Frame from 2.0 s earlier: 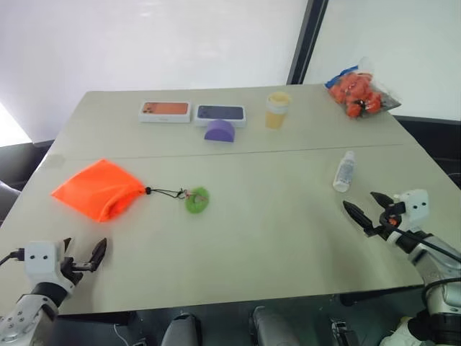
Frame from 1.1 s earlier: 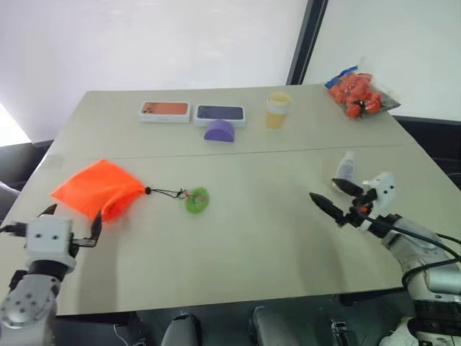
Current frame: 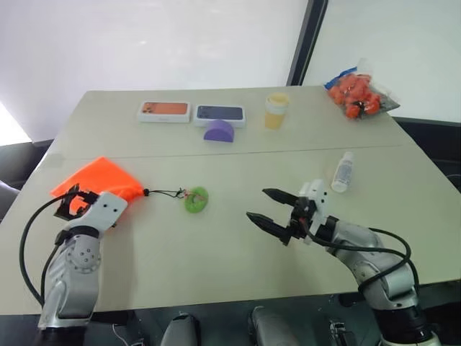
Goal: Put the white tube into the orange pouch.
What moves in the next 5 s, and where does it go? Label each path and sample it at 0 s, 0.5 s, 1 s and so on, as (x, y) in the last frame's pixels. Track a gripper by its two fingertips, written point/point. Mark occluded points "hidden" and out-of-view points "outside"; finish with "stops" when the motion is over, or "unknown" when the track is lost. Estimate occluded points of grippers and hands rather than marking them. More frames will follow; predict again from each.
orange drawstring pouch: (99, 187) (101, 185) (140, 171) (200, 173) (201, 175) stops
green ring charm: (197, 200) (197, 199) (200, 198) (206, 198) stops
white tube: (344, 172) (345, 174) (349, 176) (346, 174) (348, 175) (349, 176) (349, 176) (347, 173) (314, 156) (236, 210) (219, 212)
left gripper: (79, 185)/(115, 205) (99, 190)/(107, 192) (154, 163)/(159, 166) (205, 163)/(210, 166) (179, 174)/(184, 180) (182, 182)/(184, 186) (197, 189)/(199, 192) (197, 188)/(199, 191) (194, 186)/(195, 189) (199, 185)/(200, 188) (201, 185)/(202, 187)
right gripper: (246, 213)/(261, 190) (243, 210)/(259, 188) (241, 207)/(257, 185) (251, 201)/(270, 182) (286, 188)/(310, 175) (312, 183)/(338, 176) (332, 183)/(358, 181) (337, 184)/(354, 183) (313, 174)/(328, 170) (243, 231)/(257, 218) (226, 232)/(240, 220)

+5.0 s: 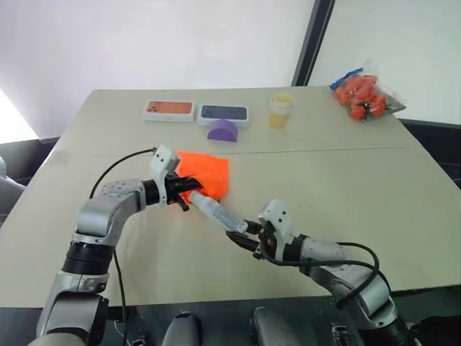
orange drawstring pouch: (202, 177) (202, 174) (204, 174) (199, 174) (197, 175) (196, 175) (197, 176) (196, 177) (194, 178) (190, 177) (188, 176)
green ring charm: (206, 196) (206, 196) (206, 196) (205, 196) (204, 196) (204, 196) (203, 196) (202, 197) (201, 197) (198, 198) (195, 199)
white tube: (219, 212) (234, 197) (232, 191) (225, 200) (221, 201) (222, 198) (220, 204) (212, 195) (205, 185) (198, 180) hidden
left gripper: (201, 185)/(202, 187) (205, 180)/(205, 182) (214, 186)/(214, 188) (200, 180)/(200, 182) (196, 178)/(196, 181) (201, 183)/(201, 186) (200, 182)/(200, 185) (200, 185)/(200, 188) (200, 188)/(200, 191) (193, 184)/(193, 187) (195, 181)/(195, 184)
right gripper: (226, 232)/(240, 220) (236, 214)/(251, 206) (231, 207)/(247, 200) (228, 219)/(244, 210) (224, 220)/(240, 211) (224, 213)/(239, 206) (224, 223)/(239, 214) (214, 208)/(229, 199) (205, 193)/(220, 185) (198, 189)/(214, 180) (195, 188)/(208, 179)

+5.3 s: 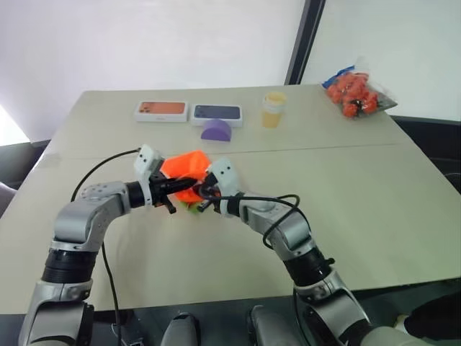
orange drawstring pouch: (187, 175) (186, 175) (187, 177) (190, 178) (193, 179) (200, 180) (201, 181) (202, 181) (198, 183) (197, 183) (194, 184)
green ring charm: (194, 199) (193, 200) (191, 201) (212, 202) (249, 192) (285, 160) (274, 152) (270, 146) stops
left gripper: (197, 180)/(197, 182) (183, 179)/(183, 181) (181, 177)/(181, 180) (185, 179)/(185, 182) (189, 182)/(196, 186) (199, 184)/(212, 193) (229, 177)/(236, 191) (241, 177)/(246, 193) (243, 180)/(249, 194) (244, 181)/(248, 190) (239, 182)/(241, 187)
right gripper: (193, 187)/(204, 178) (195, 201)/(202, 184) (191, 213)/(199, 195) (213, 211)/(220, 202) (253, 200)/(257, 197) (286, 171)/(292, 167) (275, 162)/(281, 159) (271, 157)/(277, 154) stops

